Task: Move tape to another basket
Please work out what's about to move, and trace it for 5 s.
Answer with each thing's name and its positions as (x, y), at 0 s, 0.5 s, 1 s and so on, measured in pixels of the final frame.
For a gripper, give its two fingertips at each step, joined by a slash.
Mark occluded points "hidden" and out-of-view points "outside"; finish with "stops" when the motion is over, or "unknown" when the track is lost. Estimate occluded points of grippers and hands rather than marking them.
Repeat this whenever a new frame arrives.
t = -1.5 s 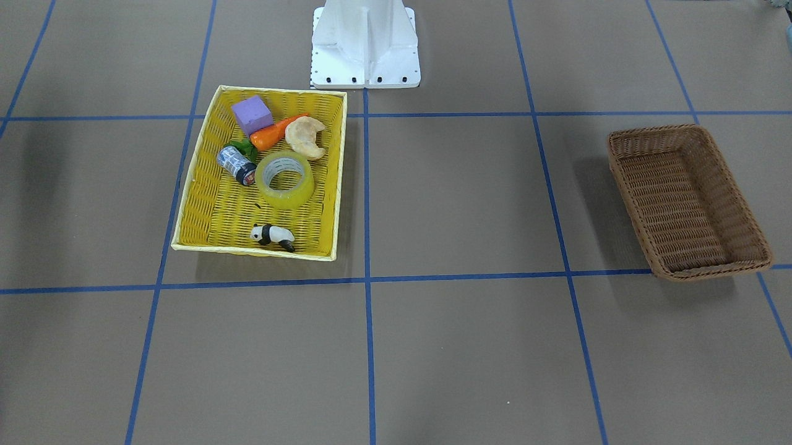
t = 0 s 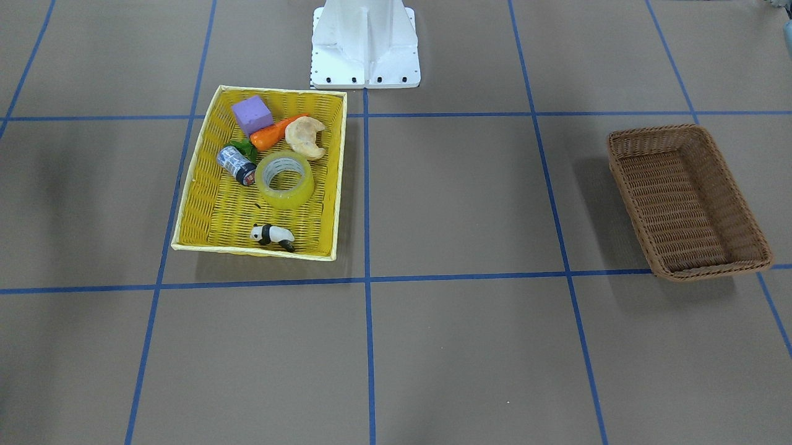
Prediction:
yellow tape roll: (285, 179) (285, 179) (285, 179) (285, 179) (285, 179) (285, 179) (285, 179) (286, 178) (292, 173) (309, 154) (328, 134)
robot's left gripper: outside outside outside outside/(789, 168) outside/(791, 170) outside/(791, 171) outside/(790, 170) outside/(789, 169) outside/(787, 169) outside/(762, 170) (708, 188)/(675, 176)
robot's right gripper: outside (20, 205)/outside (91, 185)/(42, 209) (224, 164)/(179, 187) (274, 167)/(234, 188) (275, 175)/(238, 193) (279, 185)/(247, 201) (278, 184)/(255, 196) (271, 182)/(263, 187) (284, 171)/(275, 175) (309, 146)/(301, 152)

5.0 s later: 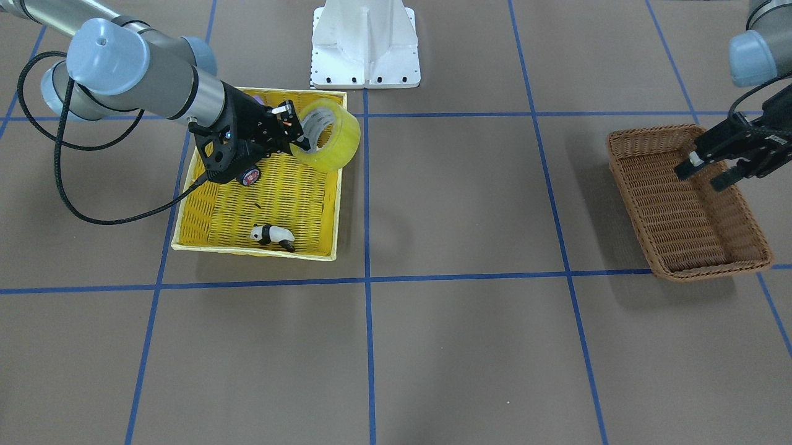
yellow tape roll: (327, 135) (352, 110) (377, 86) (394, 74) (402, 72) (409, 67) (415, 62) (417, 60) (419, 57) (423, 56) (429, 56)
robot's left gripper: (711, 187)/(677, 176) (668, 195)/(634, 180) (605, 171)/(576, 152) (520, 132)/(506, 104) (480, 96)/(480, 62) (449, 74)/(452, 39) (443, 71)/(447, 36) (429, 60)/(431, 26) (422, 53)/(424, 26) (419, 46)/(419, 34) (420, 41)/(421, 32)
robot's right gripper: (308, 147)/(300, 153) (332, 109)/(325, 118) (367, 94)/(361, 103) (389, 87)/(384, 96) (395, 90)/(392, 98) (405, 84)/(403, 92) (408, 79)/(406, 87) (411, 74)/(409, 81) (412, 71)/(409, 79) (412, 69)/(409, 80) (404, 63)/(397, 88)

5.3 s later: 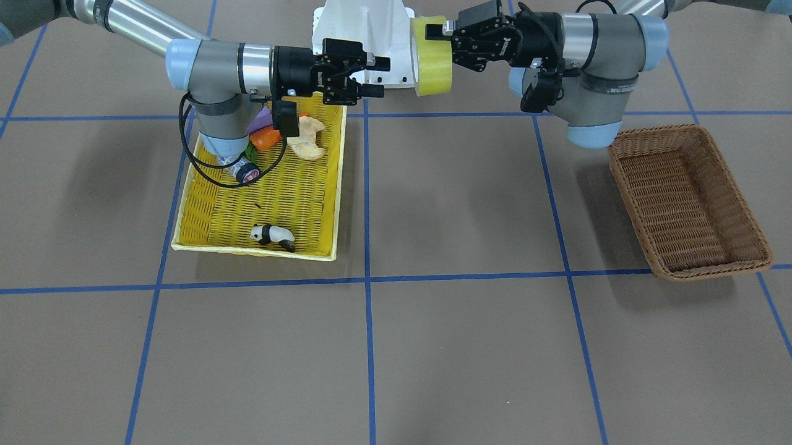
yellow tape roll: (432, 56) (516, 94) (596, 129) (674, 163) (741, 191) (733, 189) (725, 187) (709, 188) (689, 190) (677, 192) (674, 194)
robot's left gripper: (426, 42)/(427, 33) (492, 81)/(495, 72) (614, 127)/(616, 119) (686, 171)/(684, 166) (728, 194)/(722, 192) (734, 195)/(726, 195) (706, 188)/(697, 189) (668, 185)/(659, 186) (657, 193)/(648, 194) (659, 195)/(650, 197) (674, 191)/(641, 196)
robot's right gripper: (393, 65)/(388, 90) (358, 90)/(352, 123) (317, 130)/(304, 164) (226, 181)/(205, 211) (150, 211)/(121, 235) (102, 236)/(60, 255) (68, 235)/(19, 251) (64, 229)/(15, 244) stops

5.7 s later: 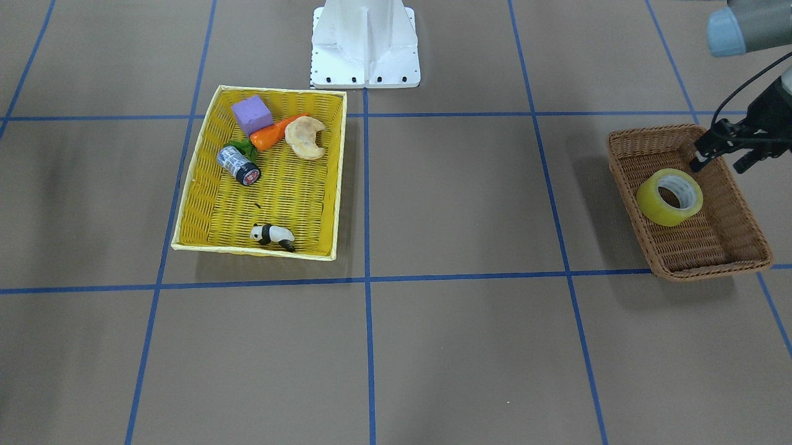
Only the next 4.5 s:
robot's left gripper: (732, 172)/(691, 170) outside/(759, 154) outside/(775, 153) outside/(775, 154) outside/(775, 160) outside/(774, 162) outside/(772, 160) stops
robot's right gripper: (2, 205)/outside outside outside outside outside outside outside outside stops

